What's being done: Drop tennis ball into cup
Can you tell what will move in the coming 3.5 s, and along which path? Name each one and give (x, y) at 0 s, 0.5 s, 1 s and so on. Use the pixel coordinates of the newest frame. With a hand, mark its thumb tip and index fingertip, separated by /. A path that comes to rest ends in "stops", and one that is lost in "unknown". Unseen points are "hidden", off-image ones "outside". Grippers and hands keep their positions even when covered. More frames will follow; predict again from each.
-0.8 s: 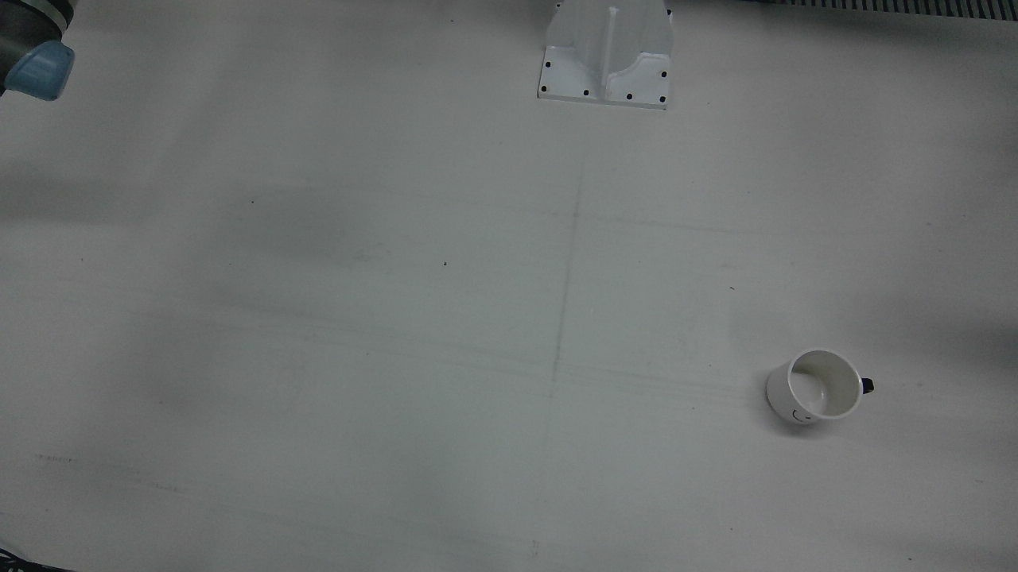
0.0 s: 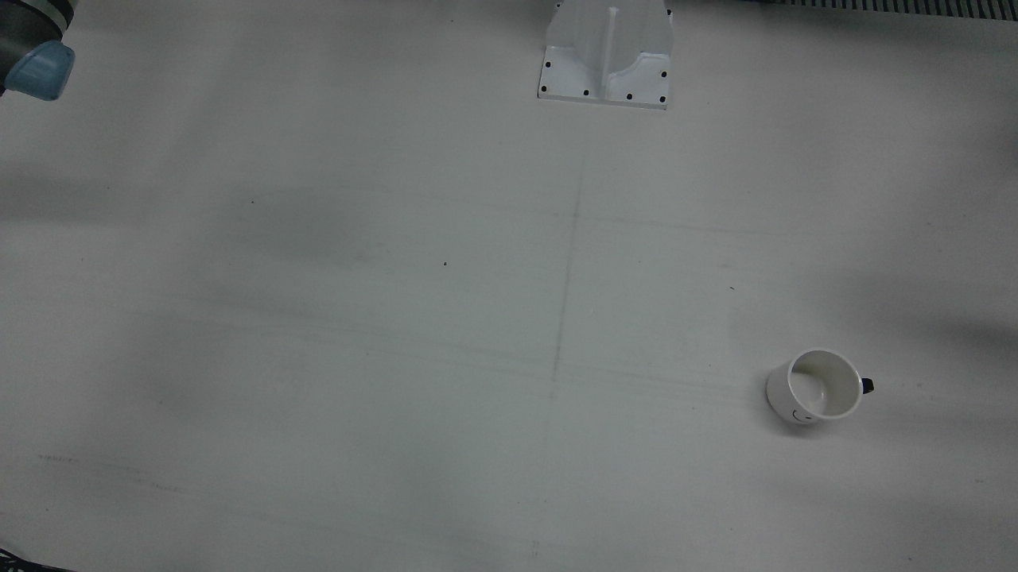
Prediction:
yellow tennis ball: hidden hidden (934, 354) (903, 346) (868, 337) (831, 365) (808, 384) (812, 388)
robot hand: outside outside (899, 265)/(838, 402) (876, 256)/(817, 418) (849, 245)/(794, 437) (848, 250)/(796, 440) (846, 254)/(797, 442) outside

